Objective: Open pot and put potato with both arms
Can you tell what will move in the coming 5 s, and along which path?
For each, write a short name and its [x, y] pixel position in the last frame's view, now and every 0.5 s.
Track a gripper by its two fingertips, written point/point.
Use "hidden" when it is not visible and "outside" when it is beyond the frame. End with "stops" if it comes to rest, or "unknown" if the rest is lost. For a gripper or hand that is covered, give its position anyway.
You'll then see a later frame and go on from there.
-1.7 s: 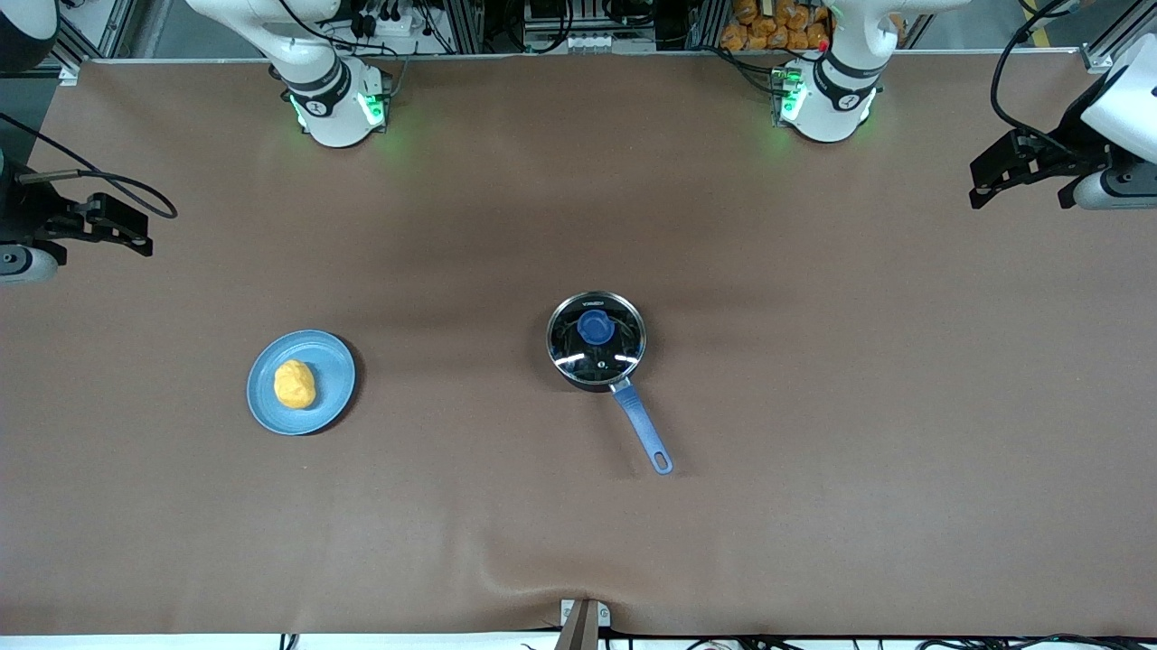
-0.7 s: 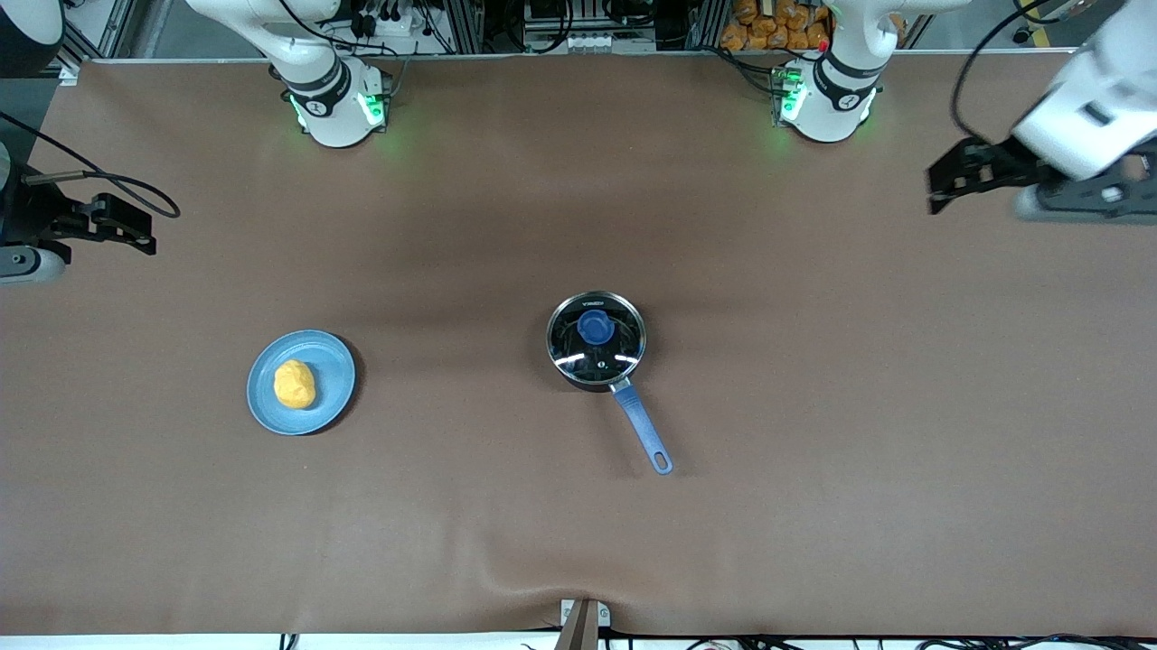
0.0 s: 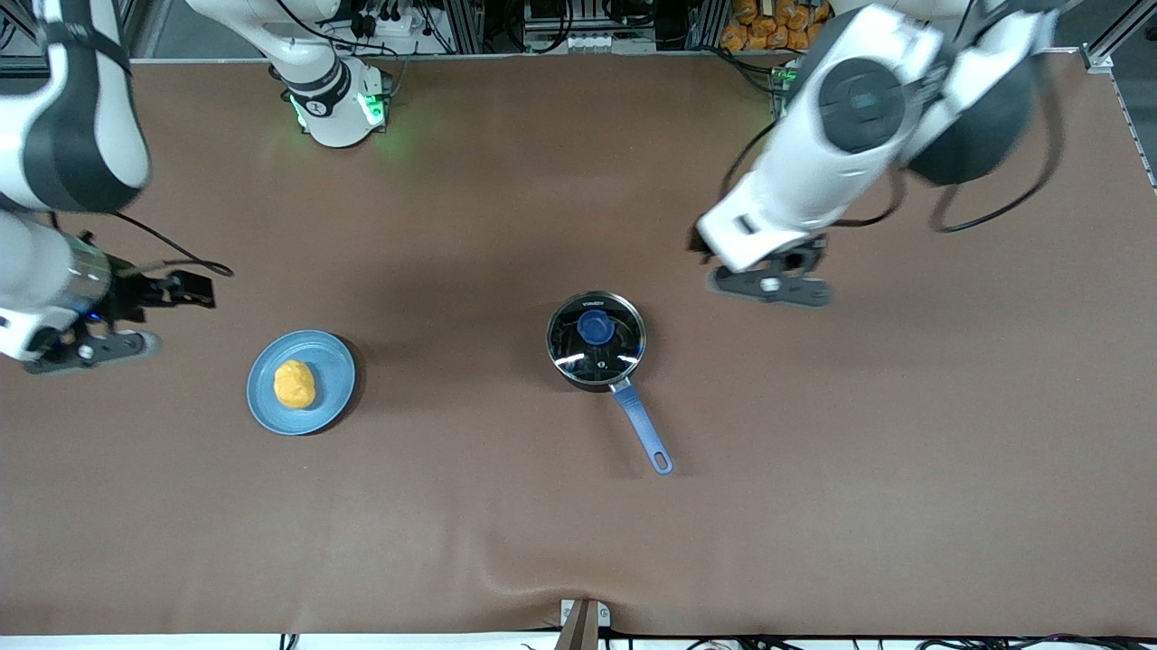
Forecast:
yellow potato: [295, 385] [295, 385] [295, 385] [295, 386] [289, 392] [284, 398] [310, 390] [336, 382] [392, 364] [488, 339] [559, 336]
glass lid with blue knob: [597, 338] [597, 338] [597, 338] [597, 338] [597, 338] [596, 338] [596, 340] [595, 343] [658, 356] [757, 369] [810, 369]
robot's left gripper: [710, 259]/[776, 269] [599, 280]/[657, 288] [572, 318]/[623, 302] [577, 335]/[618, 304] [573, 346]/[613, 315] [570, 344]/[610, 314] [579, 344]/[608, 321] [580, 347]/[605, 328] [652, 363]/[680, 342] [757, 369]/[789, 356] [811, 373]/[841, 367]
robot's right gripper: [143, 313]/[208, 300] [231, 354]/[280, 342] [262, 384]/[306, 371] [270, 389]/[312, 376] [278, 391]/[305, 381] [263, 403]/[292, 393] [263, 397]/[294, 387] [318, 377]/[351, 370] [366, 361]/[400, 357] [480, 322]/[514, 321] [551, 330]/[582, 332]

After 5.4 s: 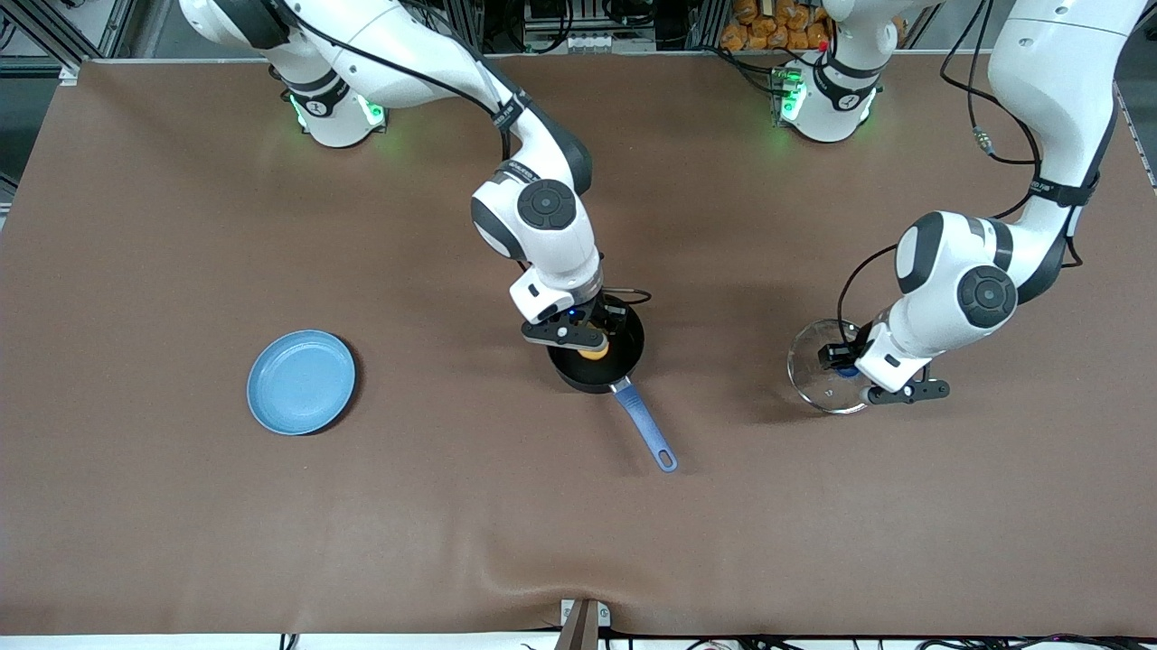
robot's left gripper: [827, 366]/[857, 363] [830, 372]/[860, 372] [839, 381]/[890, 383] [833, 361]/[895, 364] [892, 346]/[966, 345] [924, 291]/[1005, 287] [956, 232]/[1034, 223] [961, 222]/[1036, 212] [973, 217]/[1049, 207] [974, 223]/[1049, 212] [979, 225]/[1053, 214]
robot's right gripper: [576, 333]/[606, 337] [587, 334]/[615, 337] [580, 342]/[608, 345] [582, 345]/[611, 347] [573, 351]/[619, 354] [554, 354]/[603, 357] [440, 337]/[500, 340] [265, 330]/[333, 330] [135, 292]/[208, 292] [96, 268]/[168, 265] [99, 243]/[171, 238]

